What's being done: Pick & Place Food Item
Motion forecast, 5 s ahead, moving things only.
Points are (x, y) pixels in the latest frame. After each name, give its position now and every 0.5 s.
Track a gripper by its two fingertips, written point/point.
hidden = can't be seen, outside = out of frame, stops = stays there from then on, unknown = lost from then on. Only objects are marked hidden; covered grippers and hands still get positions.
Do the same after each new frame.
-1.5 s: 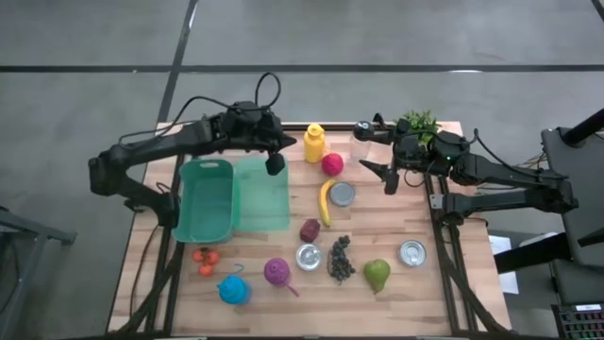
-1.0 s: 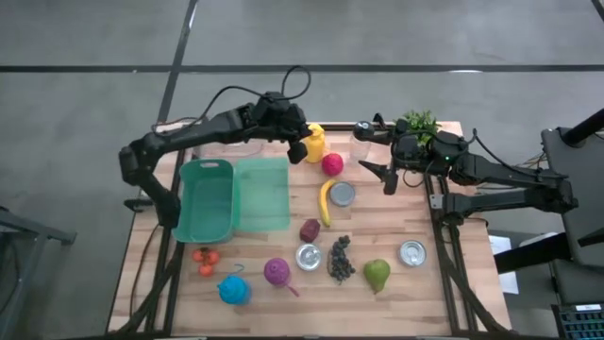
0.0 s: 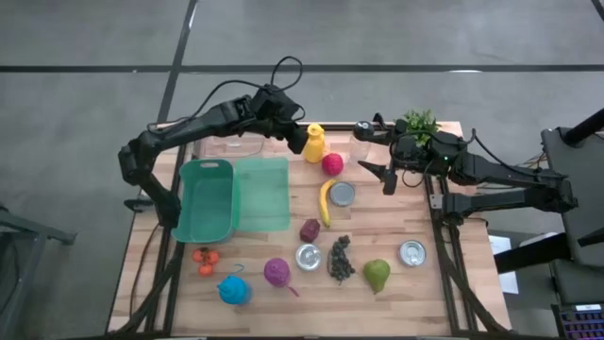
robot's left gripper: (306, 133)/(306, 133) (308, 133)/(308, 133) (305, 129)/(306, 129) (300, 122)/(312, 135) (305, 119)/(317, 137) (313, 118)/(324, 137) (311, 119)/(322, 137) (310, 120)/(320, 138) (310, 120)/(319, 136) stops

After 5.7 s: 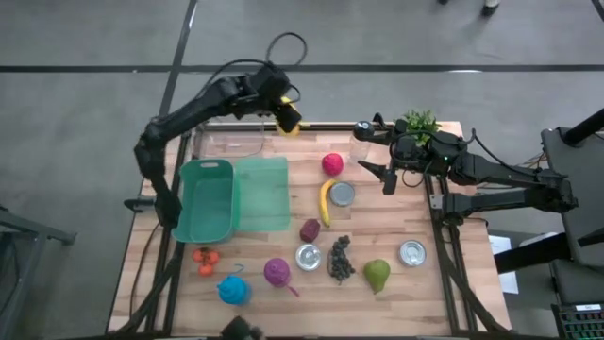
yellow mustard bottle: (287, 116) (252, 112) (227, 125) (214, 130) (211, 133) (211, 142) stops
robot's left gripper: (277, 98)/(287, 107) (234, 95)/(248, 101) (207, 108)/(221, 111) (194, 111)/(208, 112) (197, 114)/(210, 116) (196, 126)/(210, 128) (197, 128)/(211, 130) (199, 130)/(212, 132) (200, 133)/(213, 134) (200, 136)/(215, 138) (200, 137)/(217, 139)

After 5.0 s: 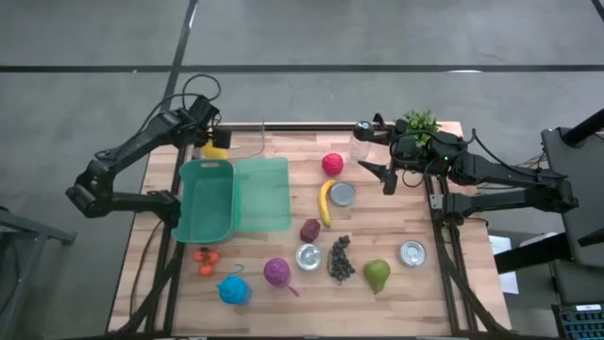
robot's left gripper: (200, 137)/(217, 139) (197, 127)/(214, 129) (211, 112)/(229, 116) (262, 118)/(277, 127) (298, 123)/(309, 135) (295, 121)/(306, 135) (287, 118)/(297, 133) stops
robot's right gripper: (358, 162)/(362, 140) (358, 162)/(362, 140) (358, 162)/(362, 140) (358, 162)/(362, 140) (358, 162)/(362, 140) (358, 162)/(362, 140) (358, 162)/(362, 140) (357, 162)/(362, 140) (357, 162)/(362, 140) (358, 161)/(362, 140) (360, 150)/(366, 132)

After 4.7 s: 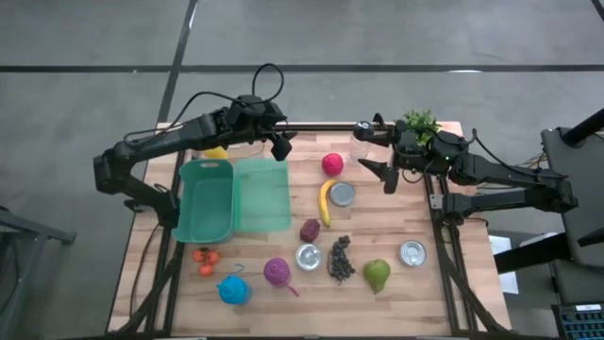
robot's right gripper: (358, 160)/(362, 140) (364, 139)/(374, 125) (371, 126)/(387, 114) (372, 114)/(391, 108) (362, 115)/(380, 109) (359, 125)/(380, 117) (354, 125)/(375, 117) (353, 128)/(374, 121) (352, 132)/(373, 125) (353, 138)/(373, 132) (351, 141)/(372, 134)

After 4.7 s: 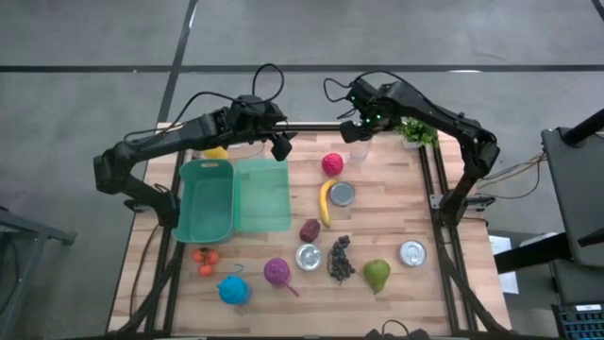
clear bottle with black cap: (361, 143) (361, 143) (361, 143) (360, 143) (360, 143) (360, 143) (360, 140) (360, 135) (353, 124) (341, 123) (333, 125)
robot's right gripper: (351, 138)/(371, 131) (351, 140)/(371, 134) (350, 139)/(370, 133) (350, 139)/(370, 134) (351, 139)/(369, 134) (351, 139)/(369, 134) (351, 139)/(369, 133) (352, 131)/(371, 125) (347, 119)/(365, 114) (339, 119)/(356, 114) (330, 121)/(347, 116)

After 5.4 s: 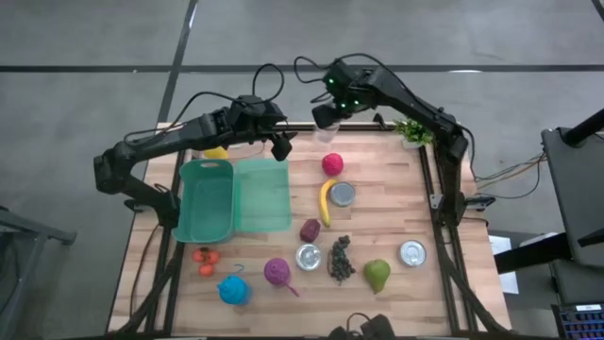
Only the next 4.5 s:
clear bottle with black cap: (327, 125) (322, 127) (319, 135) (317, 139) stops
robot's right gripper: (323, 121)/(340, 114) (316, 124)/(333, 116) (311, 131)/(328, 123) (311, 136)/(327, 128) (309, 138)/(326, 129) (310, 138)/(326, 129) (307, 137)/(325, 128) (308, 137)/(326, 127) (311, 139)/(329, 129) (330, 138)/(348, 125)

